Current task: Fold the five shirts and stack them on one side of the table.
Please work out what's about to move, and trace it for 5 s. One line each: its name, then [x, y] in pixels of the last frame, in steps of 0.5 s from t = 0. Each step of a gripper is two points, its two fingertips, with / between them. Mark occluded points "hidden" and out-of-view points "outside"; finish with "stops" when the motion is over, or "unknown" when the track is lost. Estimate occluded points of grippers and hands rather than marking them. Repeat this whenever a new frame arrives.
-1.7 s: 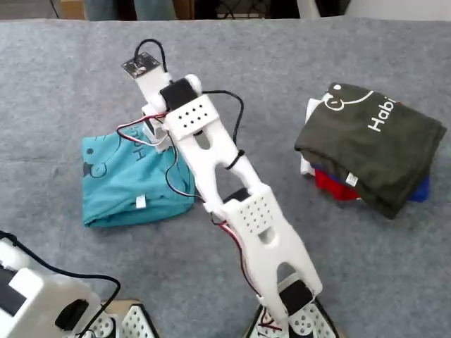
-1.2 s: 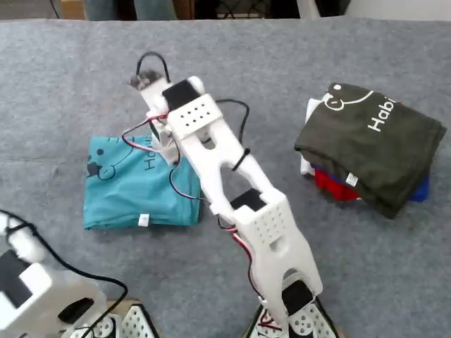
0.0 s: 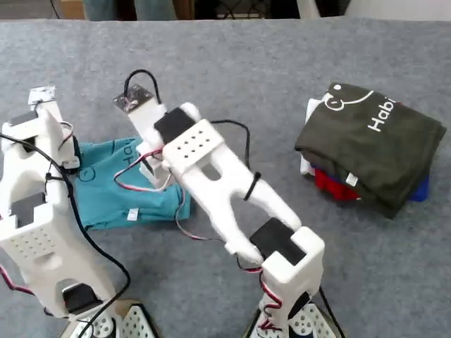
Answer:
left gripper: [74, 176]/[70, 176] [74, 189]/[69, 190] [74, 203]/[68, 203] [77, 217]/[70, 217] [81, 220]/[75, 219] [61, 175]/[54, 176] [75, 169]/[69, 169] [71, 168]/[66, 168] outside outside outside
right gripper: [177, 181]/[183, 177] [179, 168]/[185, 164] [181, 155]/[187, 152] [183, 142]/[188, 140] [180, 136]/[185, 134] [179, 154]/[185, 150] [180, 190]/[186, 187] [180, 188]/[187, 185] [172, 193]/[185, 189] [164, 197]/[184, 193] [159, 196]/[187, 193]

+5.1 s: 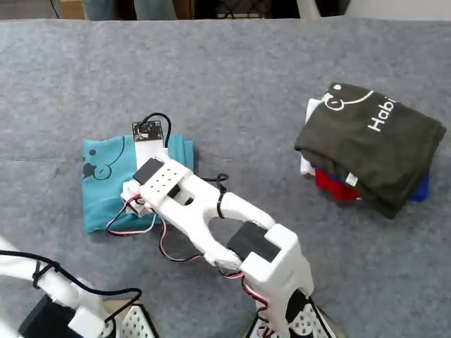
teal printed shirt: [139, 182] [136, 183] [138, 175] [247, 144] [355, 113] [372, 135] [377, 139] stops
left gripper: outside outside outside outside outside [21, 208]/[14, 211] [63, 205]/[55, 206] [93, 235]/[86, 234] [98, 244]/[91, 242] stops
right gripper: [158, 195]/[189, 193] [161, 194]/[167, 193] [170, 174]/[175, 172] [277, 150]/[282, 150] [383, 127]/[389, 128] [415, 151]/[421, 155] [413, 164]/[423, 168] [356, 217]/[364, 217] [317, 249]/[324, 247] [310, 254]/[317, 254] [310, 254]/[317, 254]

